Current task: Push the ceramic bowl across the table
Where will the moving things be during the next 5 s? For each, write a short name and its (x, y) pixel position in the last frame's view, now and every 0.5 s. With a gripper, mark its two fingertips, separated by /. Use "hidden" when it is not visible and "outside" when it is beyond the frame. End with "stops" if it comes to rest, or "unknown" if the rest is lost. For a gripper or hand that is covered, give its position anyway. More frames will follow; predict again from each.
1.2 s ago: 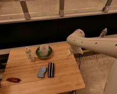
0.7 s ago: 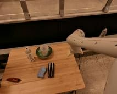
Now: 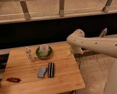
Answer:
robot's right gripper: (68, 56)/(80, 53) (68, 56)/(80, 53) (68, 56)/(81, 52) (63, 51)/(74, 45) (63, 49)/(72, 43) (62, 49)/(71, 45) (59, 51)/(68, 46) (58, 52)/(67, 47) (56, 52)/(65, 47) (53, 53)/(61, 47) (50, 53)/(58, 48)

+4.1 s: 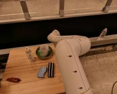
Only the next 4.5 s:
green ceramic bowl: (44, 52) (43, 52) (42, 52) (41, 52) (41, 53) (40, 55) (39, 56) stops
translucent plastic cup: (44, 50) (43, 50) (42, 50) (41, 50) (40, 50) (39, 51) (37, 53) stops
small plastic bottle: (30, 55) (30, 55) (30, 55) (30, 55) (30, 55) (28, 56) (27, 56) stops
robot's right gripper: (56, 53)/(64, 47) (52, 53)/(61, 48) (49, 53)/(57, 49) (46, 55)/(54, 49) (44, 56)/(52, 50) (42, 59)/(49, 53) (39, 61)/(46, 53) (37, 64)/(43, 56) (40, 61)/(48, 52) (51, 51)/(60, 45)

